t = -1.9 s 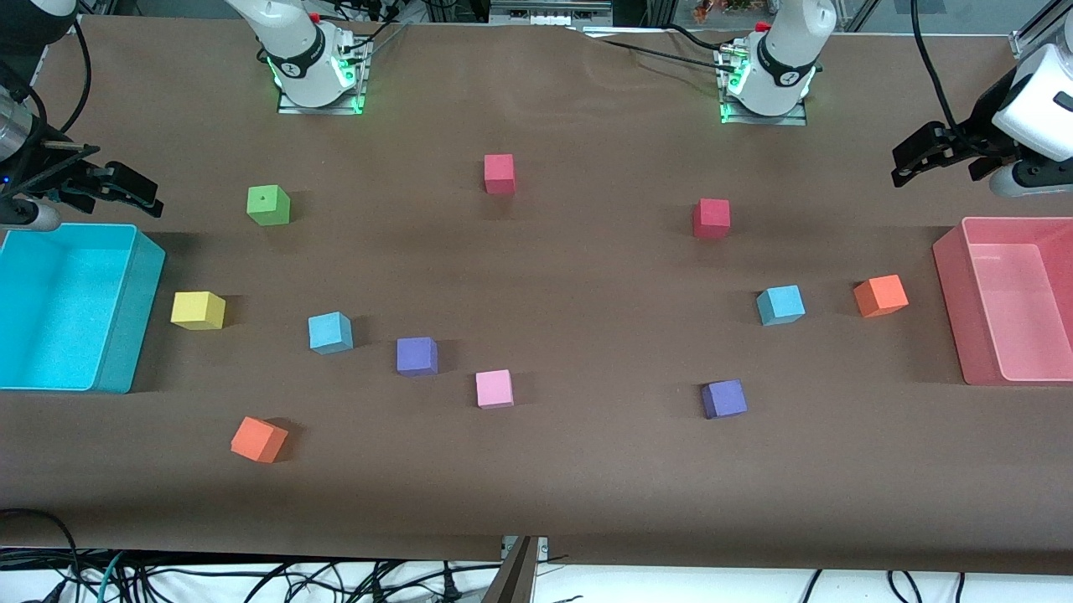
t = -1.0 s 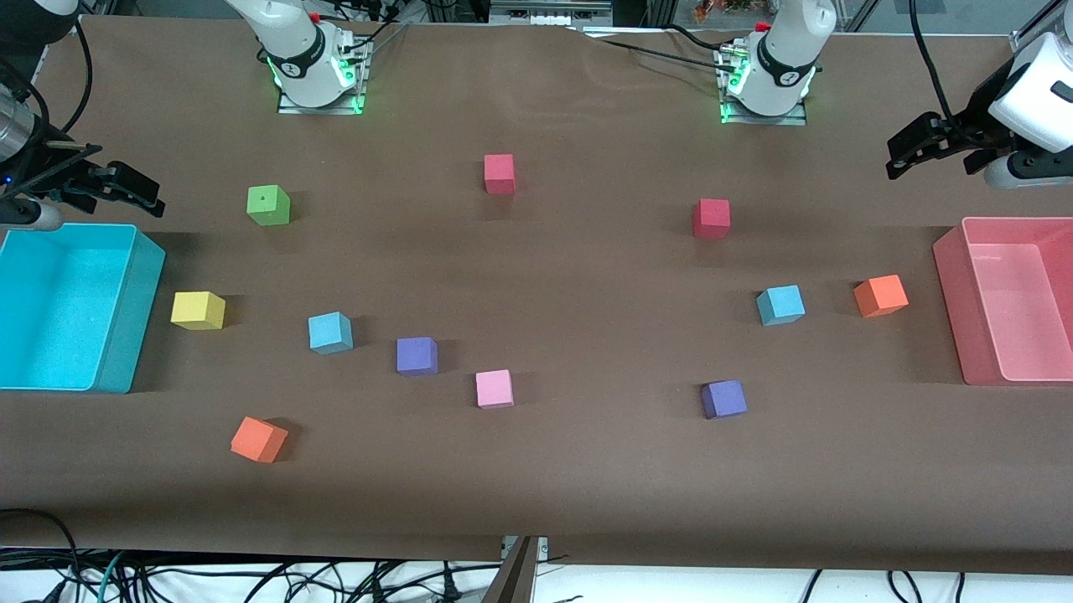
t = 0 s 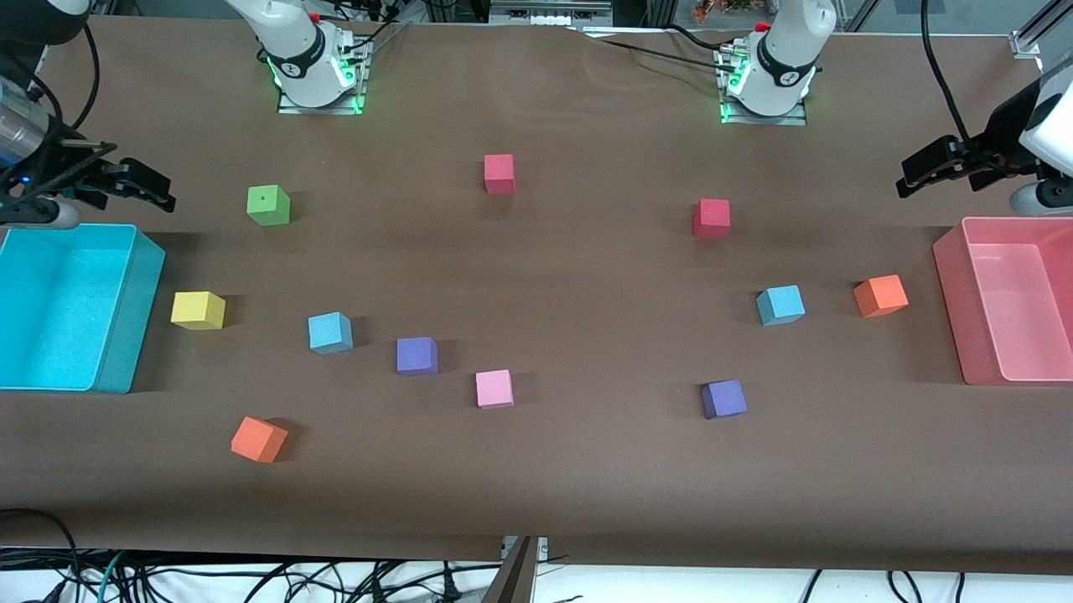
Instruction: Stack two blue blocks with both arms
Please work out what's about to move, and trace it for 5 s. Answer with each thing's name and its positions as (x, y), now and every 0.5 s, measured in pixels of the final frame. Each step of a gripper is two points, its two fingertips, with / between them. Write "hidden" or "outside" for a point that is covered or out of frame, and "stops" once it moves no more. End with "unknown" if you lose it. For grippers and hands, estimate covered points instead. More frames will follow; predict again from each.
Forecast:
light blue block: (330, 332) (330, 332) (330, 332) (330, 332) (330, 332) (330, 335) (364, 331) (424, 321) (484, 311) (508, 307) (508, 306)
robot's left gripper: (901, 191)/(969, 184) (902, 192)/(970, 185) (902, 192)/(970, 186) (906, 194)/(973, 187) (905, 195)/(972, 188) (905, 196)/(972, 188) (896, 218)/(961, 210) (876, 259)/(938, 251) (834, 293)/(889, 286) (796, 315)/(844, 309) (765, 322)/(810, 318)
robot's right gripper: (109, 204)/(171, 206) (187, 232)/(243, 229) (254, 305)/(304, 298) (294, 334)/(340, 327) (312, 332)/(353, 325) (317, 344)/(344, 338) (337, 313)/(367, 307) (446, 279)/(476, 278) (494, 297)/(522, 297) (488, 302)/(529, 302) (473, 296)/(519, 295)

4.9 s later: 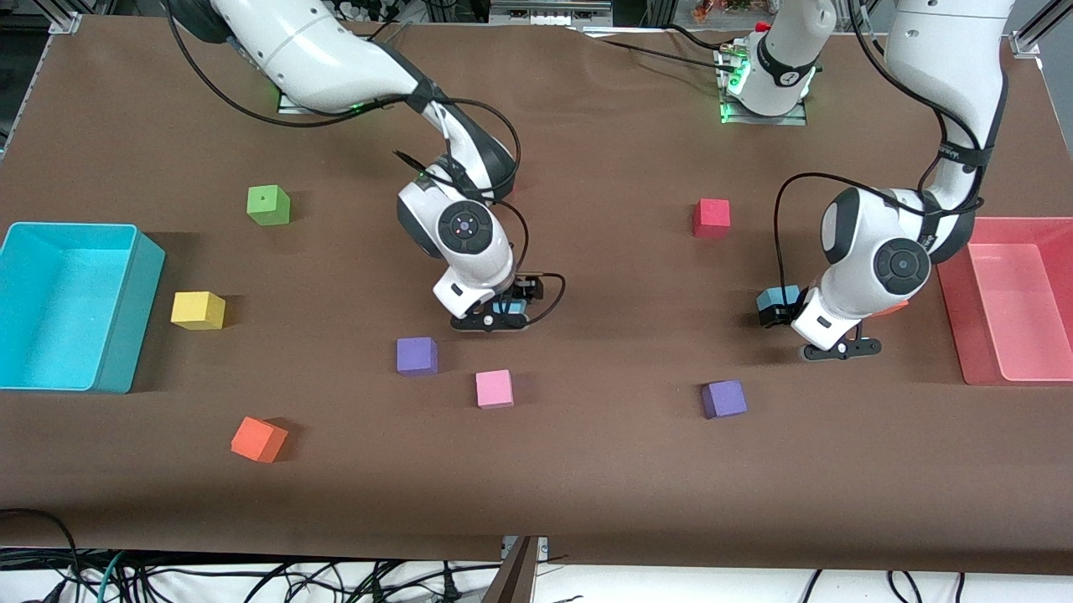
light blue block: (780, 305) (778, 307) (774, 313) (753, 314) (623, 283) (537, 279) (517, 285) (511, 286) stops
robot's left gripper: (767, 324)/(812, 319) (761, 314)/(804, 310) (759, 312)/(787, 310) (744, 316)/(775, 317) (612, 277)/(644, 280) (516, 274)/(547, 277) (506, 290)/(536, 293) (489, 276)/(517, 279) (493, 283)/(522, 285) stops
robot's right gripper: (481, 300)/(526, 300) (429, 280)/(478, 267) (421, 270)/(458, 248) (450, 277)/(478, 246) (461, 291)/(487, 259) (473, 302)/(497, 267) (475, 308)/(497, 272) stops

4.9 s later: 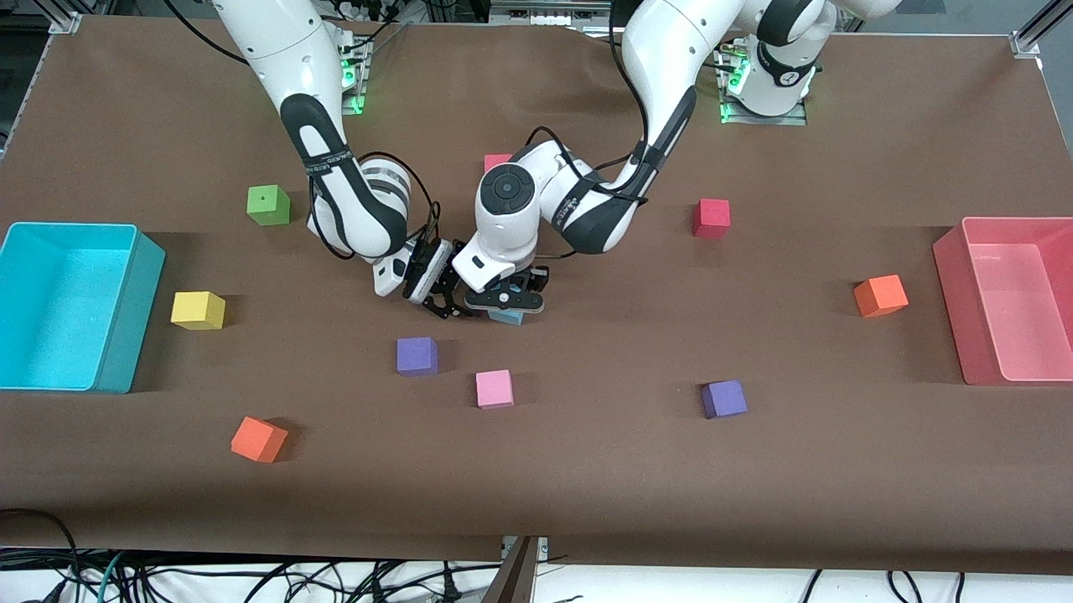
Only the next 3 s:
robot's left gripper: (492, 290)/(521, 292) (483, 290)/(528, 293) (487, 298)/(534, 301) (516, 291)/(568, 290) (600, 299)/(655, 294) (810, 212)/(873, 208) (867, 183)/(932, 177)
robot's right gripper: (472, 312)/(494, 276) (473, 312)/(494, 275) (463, 308)/(484, 271) (429, 275)/(453, 239) (381, 252)/(404, 216) (271, 228)/(304, 191) (163, 200)/(224, 187)

